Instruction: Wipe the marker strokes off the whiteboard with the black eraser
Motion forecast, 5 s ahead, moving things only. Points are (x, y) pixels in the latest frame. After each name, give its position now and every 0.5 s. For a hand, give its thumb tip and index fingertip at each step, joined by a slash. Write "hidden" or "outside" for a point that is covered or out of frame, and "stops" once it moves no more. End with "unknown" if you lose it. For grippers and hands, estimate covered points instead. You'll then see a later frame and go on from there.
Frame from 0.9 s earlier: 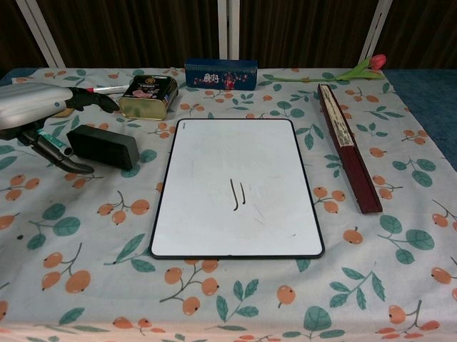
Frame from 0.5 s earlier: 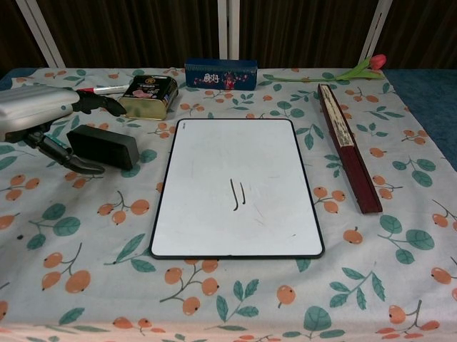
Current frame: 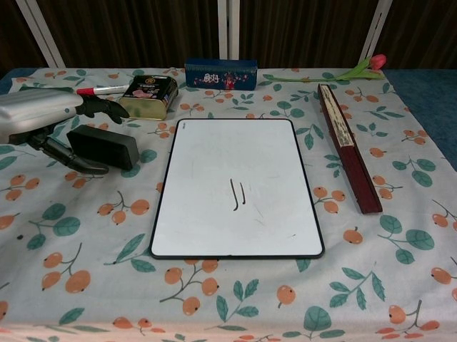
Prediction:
black eraser: (103, 147) (96, 155) (97, 154) (91, 161) (88, 163) (87, 163) (87, 164) (87, 160) (112, 154) (195, 190) (217, 206)
five-fingered robot hand: (108, 171)/(129, 117) (107, 163)/(129, 108) (108, 161)/(128, 109) (108, 148)/(129, 102) (89, 173)/(123, 116) (85, 173)/(118, 133) (86, 173)/(114, 145) (88, 170)/(111, 146) (114, 167)/(137, 140) (195, 206)/(223, 175) (219, 222)/(246, 193)

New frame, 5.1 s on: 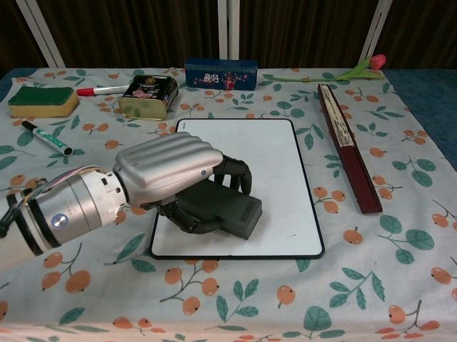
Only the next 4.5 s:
black eraser: (217, 207) (221, 188) (219, 167) (223, 161) (233, 190) (198, 218) (114, 147) (76, 143) (82, 155) (82, 155)
five-fingered robot hand: (221, 224)/(246, 194) (226, 203)/(248, 175) (224, 182)/(243, 155) (230, 175)/(247, 149) (238, 206)/(260, 178) (198, 237)/(229, 206) (117, 163)/(140, 135) (83, 156)/(101, 126) (86, 167)/(112, 112) (69, 151)/(89, 74)

